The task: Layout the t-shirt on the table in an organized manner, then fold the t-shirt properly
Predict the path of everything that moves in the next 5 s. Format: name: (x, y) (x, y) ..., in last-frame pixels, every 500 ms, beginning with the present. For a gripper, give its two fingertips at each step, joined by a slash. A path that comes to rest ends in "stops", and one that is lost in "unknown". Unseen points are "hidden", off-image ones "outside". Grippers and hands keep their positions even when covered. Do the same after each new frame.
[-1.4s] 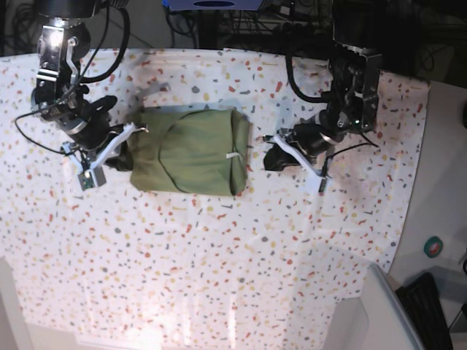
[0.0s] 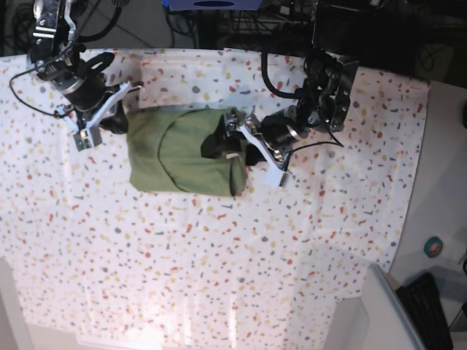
green t-shirt: (188, 151) (200, 133) (196, 135) (185, 118) (173, 114) (168, 114) stops
robot's left gripper: (246, 158)/(212, 153) (241, 152)/(238, 150) (214, 183)/(213, 178) (176, 156)/(178, 151) (160, 159)/(161, 154) (160, 160)/(161, 155) (154, 194)/(164, 156) (203, 251)/(203, 251) (302, 81)/(302, 81) outside outside
robot's right gripper: (122, 136)/(122, 136) (120, 133)/(120, 133) (62, 117)/(61, 117) (59, 94)/(59, 94) (106, 94)/(106, 94) (109, 93)/(109, 93) (109, 95)/(109, 95) (54, 101)/(54, 101) (54, 8)/(54, 8) outside outside

